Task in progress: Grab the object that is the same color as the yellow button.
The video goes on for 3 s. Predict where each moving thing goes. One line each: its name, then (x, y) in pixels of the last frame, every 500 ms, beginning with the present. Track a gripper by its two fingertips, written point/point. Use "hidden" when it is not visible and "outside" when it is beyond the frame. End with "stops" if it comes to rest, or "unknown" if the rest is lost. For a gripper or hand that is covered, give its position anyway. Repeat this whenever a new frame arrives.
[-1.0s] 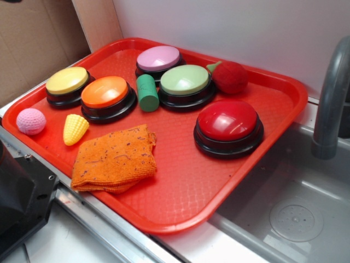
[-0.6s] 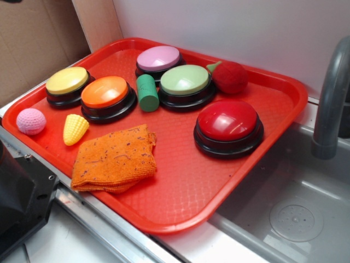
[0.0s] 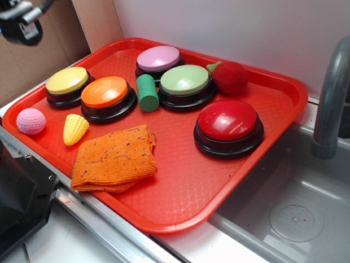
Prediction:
yellow toy corn: (75, 129) (75, 129) (75, 129) (75, 129) (74, 129) (70, 128) (65, 125)
robot's right gripper: (0, 35)/(33, 42) (13, 85)/(50, 88) (36, 113)/(73, 114) (56, 127)/(93, 129) (58, 135)/(95, 137) (65, 136)/(89, 137) (57, 114)/(82, 115)

